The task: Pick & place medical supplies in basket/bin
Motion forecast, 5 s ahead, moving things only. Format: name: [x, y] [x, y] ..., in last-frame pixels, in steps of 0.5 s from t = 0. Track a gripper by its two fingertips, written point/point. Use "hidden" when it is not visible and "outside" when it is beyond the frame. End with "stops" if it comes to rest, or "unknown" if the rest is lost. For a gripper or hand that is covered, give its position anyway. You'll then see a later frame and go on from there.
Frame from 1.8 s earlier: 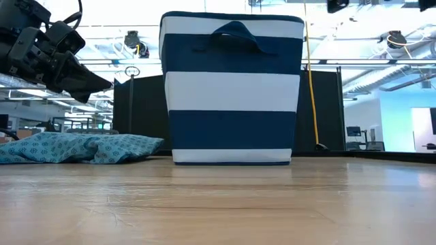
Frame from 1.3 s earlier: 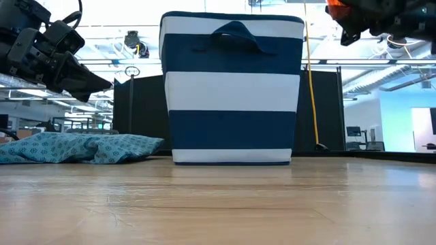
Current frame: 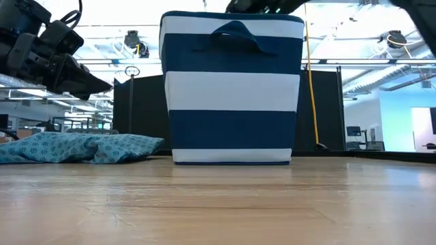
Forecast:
left gripper: [112, 86]/[110, 88] [112, 91]/[111, 94] [112, 91]/[111, 94] [112, 91]/[111, 94] [112, 91]/[111, 94] [112, 92]/[111, 94] [113, 92]/[112, 94] [114, 85]/[113, 88] [115, 66]/[114, 69] [116, 48]/[114, 50] [109, 37]/[108, 41]
right gripper: [217, 33]/[215, 39] [218, 80]/[217, 84] [225, 110]/[223, 114] [228, 117]/[226, 122] [228, 110]/[225, 116] [236, 48]/[231, 54] outside outside outside [337, 29]/[338, 32] [347, 19]/[346, 22]

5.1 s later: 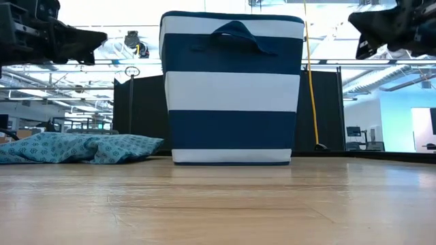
left gripper: [107, 35]/[106, 38] [103, 50]/[102, 54] [103, 59]/[102, 62] stops
right gripper: [349, 16]/[349, 20] [352, 33]/[351, 37] [343, 47]/[343, 50] stops

